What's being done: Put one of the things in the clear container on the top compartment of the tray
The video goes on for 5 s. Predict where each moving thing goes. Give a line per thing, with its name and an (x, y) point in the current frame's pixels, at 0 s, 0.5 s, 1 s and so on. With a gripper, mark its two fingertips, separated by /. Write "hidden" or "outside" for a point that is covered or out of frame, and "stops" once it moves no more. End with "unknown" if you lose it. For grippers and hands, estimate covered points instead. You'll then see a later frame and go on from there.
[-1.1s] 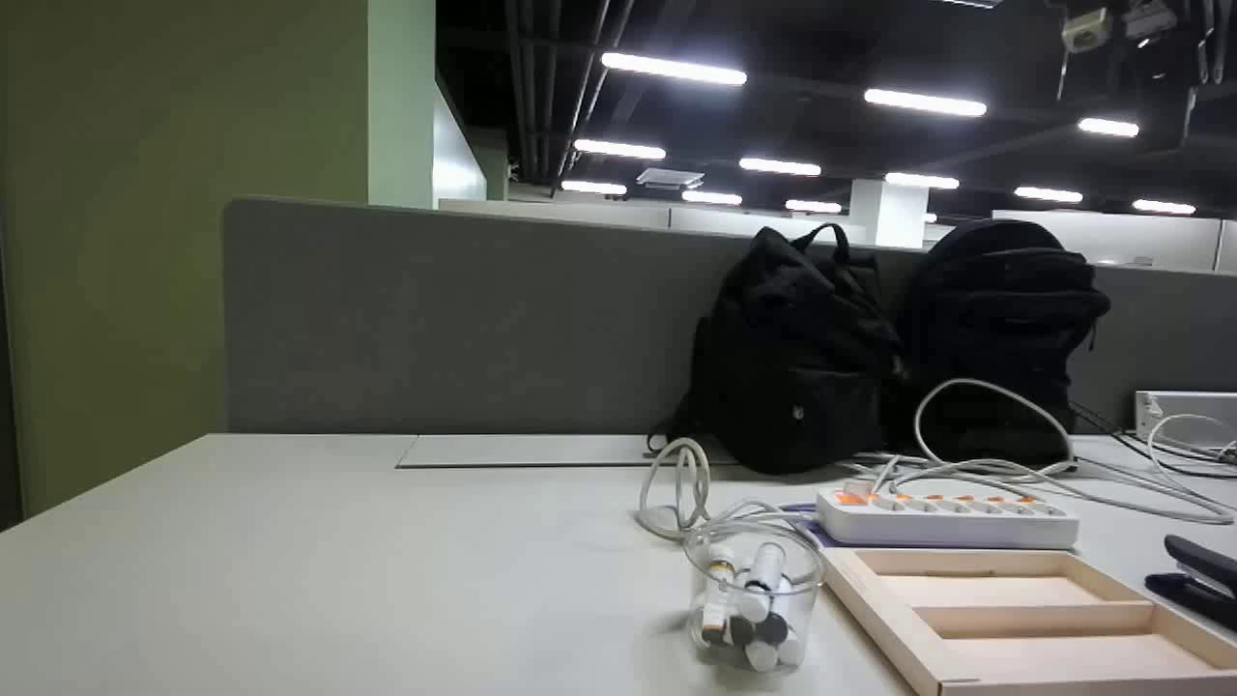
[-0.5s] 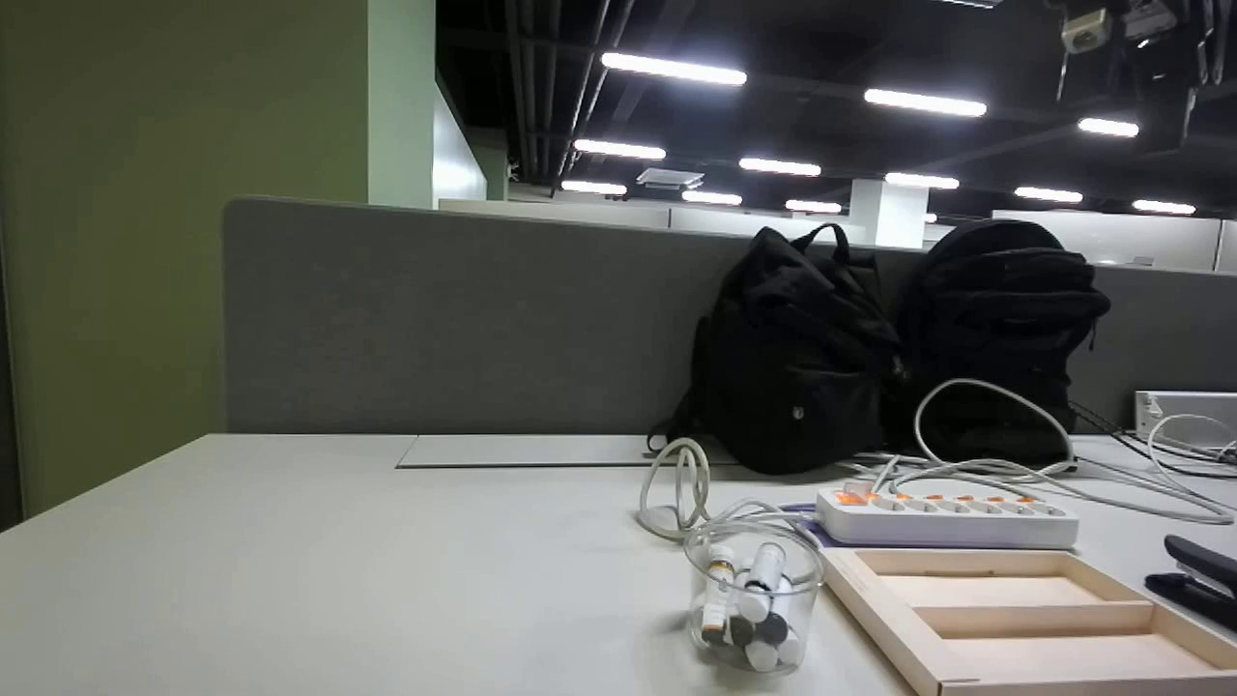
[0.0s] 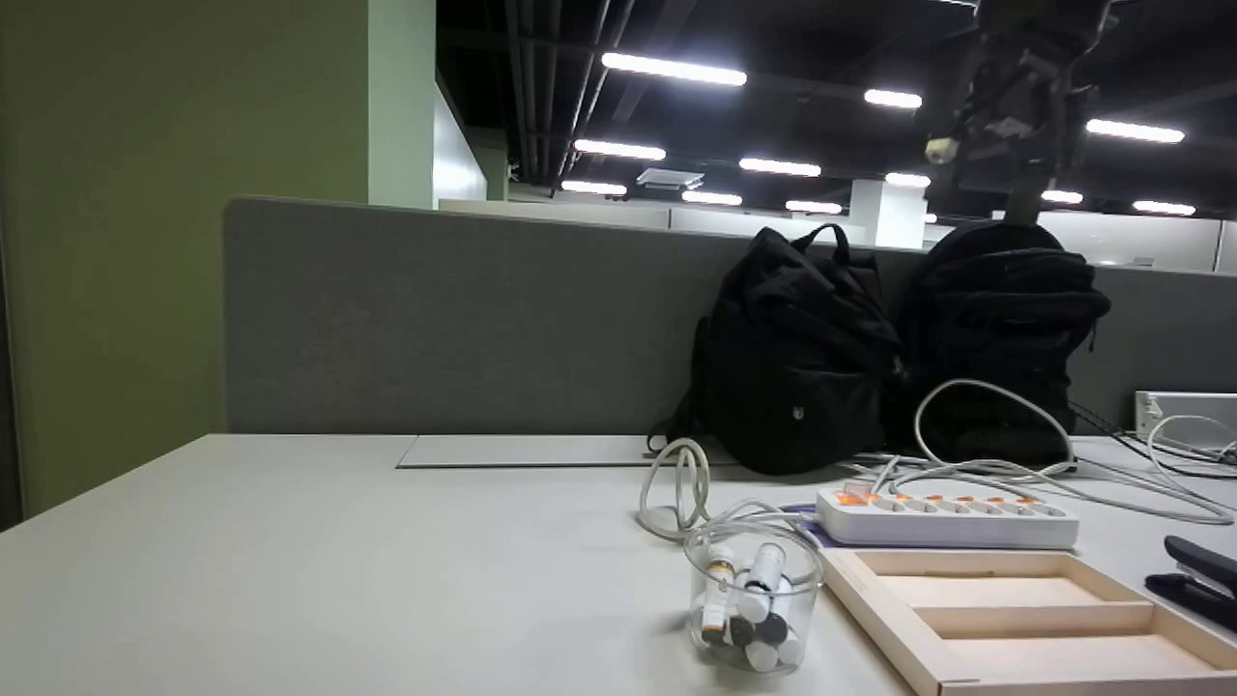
white marker with black band: (761, 580) (761, 580) (761, 580) (761, 580) (761, 580) (761, 580) (760, 580) (750, 578) (723, 578) (762, 532) (856, 497)
clear plastic container of markers: (752, 599) (752, 599) (752, 599) (752, 599) (752, 599) (752, 599) (751, 599) (743, 596) (718, 597) stops
gripper: (1014, 220)/(943, 197) (932, 326)/(839, 317) (926, 341)/(831, 334) (891, 409)/(790, 392) (880, 514)/(772, 496) (840, 533)/(740, 503) (808, 552)/(711, 514) (767, 579)/(700, 550) (737, 580)/(707, 567) (772, 545)/(741, 534) (875, 498)/(841, 492)

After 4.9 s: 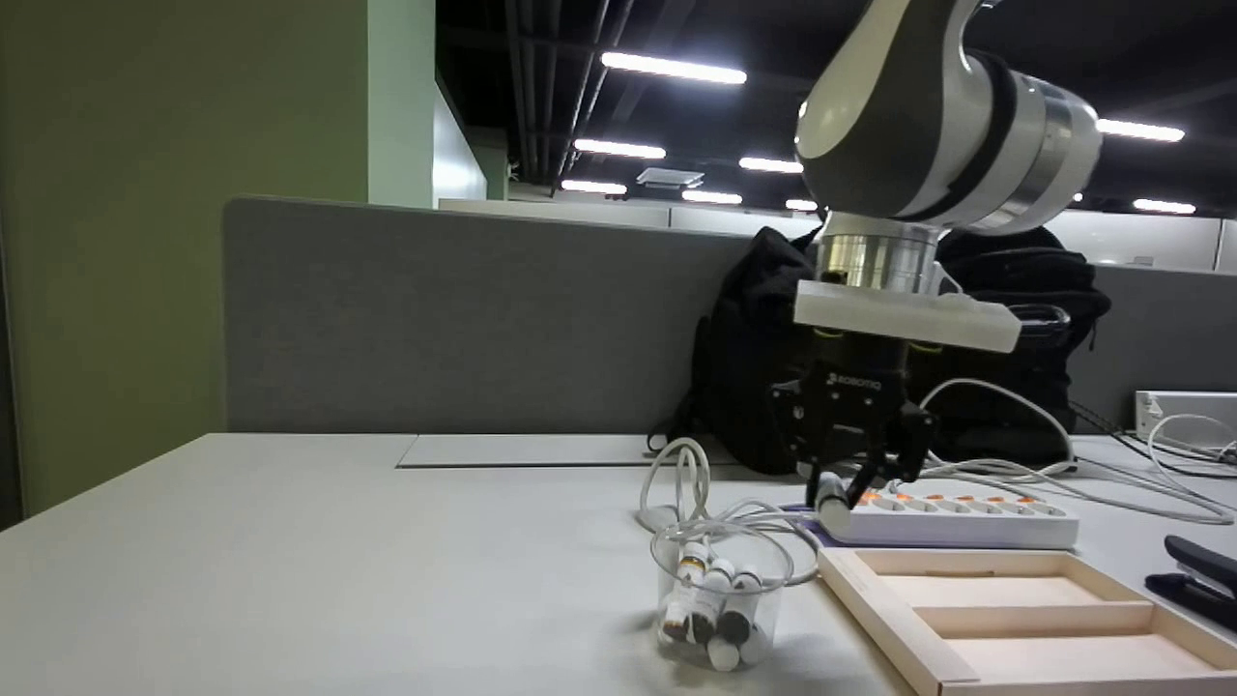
white marker with black band: (831, 503) (923, 482) (948, 487) (926, 505) (920, 550) (922, 571) (922, 567) (933, 569) (942, 575) (944, 587) (937, 590)
gripper: (844, 509)/(811, 502) (930, 477)/(900, 475) (942, 486)/(915, 486) (924, 498)/(898, 498) (915, 543)/(891, 544) (916, 563)/(892, 564) (915, 557)/(891, 558) (929, 555)/(904, 556) (934, 558)/(908, 559) (945, 578)/(915, 580) (956, 543)/(886, 545)

